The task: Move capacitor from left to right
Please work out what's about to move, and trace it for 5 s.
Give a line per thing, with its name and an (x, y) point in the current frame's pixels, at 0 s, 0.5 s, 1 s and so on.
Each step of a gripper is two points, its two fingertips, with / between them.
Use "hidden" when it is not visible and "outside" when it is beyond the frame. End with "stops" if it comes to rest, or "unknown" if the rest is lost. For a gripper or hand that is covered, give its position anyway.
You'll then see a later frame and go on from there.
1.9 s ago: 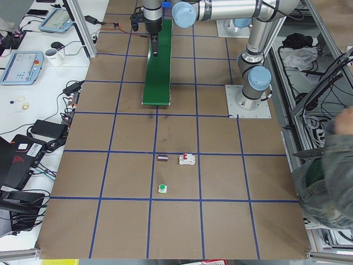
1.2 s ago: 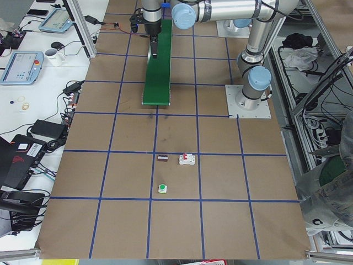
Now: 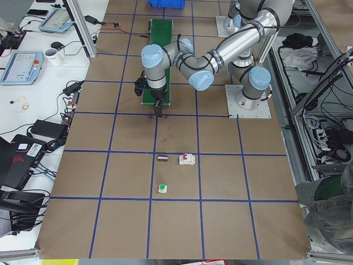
dark brown cylindrical capacitor: (163, 158) (163, 158) (163, 158) (163, 158) (163, 158) (163, 158) (163, 158) (163, 158) (161, 154) (157, 147) (155, 134)
robot's left gripper: (161, 116)/(163, 102) (162, 139)/(166, 124) (161, 154)/(165, 139) (160, 160)/(163, 146) (159, 161)/(162, 148) (159, 163)/(162, 150) (162, 163)/(164, 151) (163, 163)/(164, 152) (166, 163)/(167, 157) (166, 163)/(167, 158) (155, 134)/(156, 129)

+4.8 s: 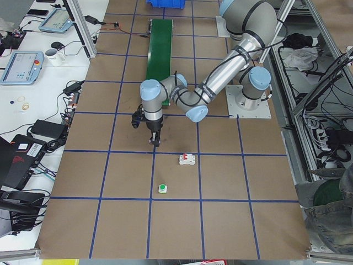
dark brown cylindrical capacitor: (154, 142) (155, 117) (155, 93) (156, 82) (156, 84) (156, 86) (156, 84) (157, 83) (157, 80) (157, 76) (157, 72)
robot's left gripper: (157, 146)/(158, 141) (150, 109)/(151, 105) (157, 88)/(156, 83) (160, 82)/(159, 78) (157, 86)/(157, 82) (159, 89)/(159, 85) (160, 91)/(160, 87) (162, 90)/(163, 82) (155, 79)/(156, 67) (151, 72)/(152, 60) (150, 67)/(151, 56)
robot's right gripper: outside outside outside outside outside outside outside outside outside (162, 2)/outside (162, 9)/(165, 2)

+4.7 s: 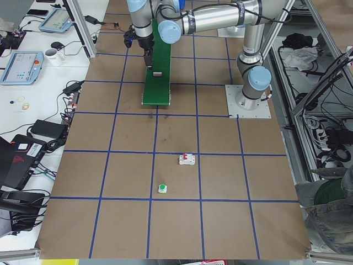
dark brown cylindrical capacitor: (157, 74) (158, 70) (158, 66) (158, 63) (158, 59) (159, 55) (159, 52) (160, 48) (160, 44) (160, 41) (161, 37)
robot's left gripper: (151, 69)/(152, 58) (151, 65)/(152, 53) (153, 59)/(155, 50) (154, 54)/(158, 45) (161, 48)/(162, 37) (166, 47)/(167, 35) (166, 49)/(168, 39) stops
robot's right gripper: (163, 6)/outside (161, 10)/(164, 3) (162, 14)/(164, 7) (162, 17)/(164, 11) (161, 21)/(163, 15) (159, 25)/(161, 20) (159, 28)/(160, 23) (159, 31)/(160, 27) (160, 33)/(162, 28) stops

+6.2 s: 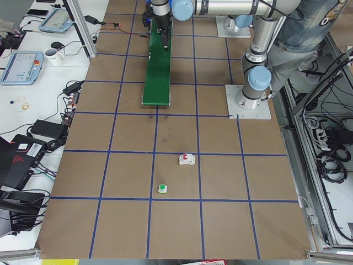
robot's right gripper: (162, 33)/(163, 31) (160, 14)/(161, 11) outside outside outside outside outside outside outside outside outside

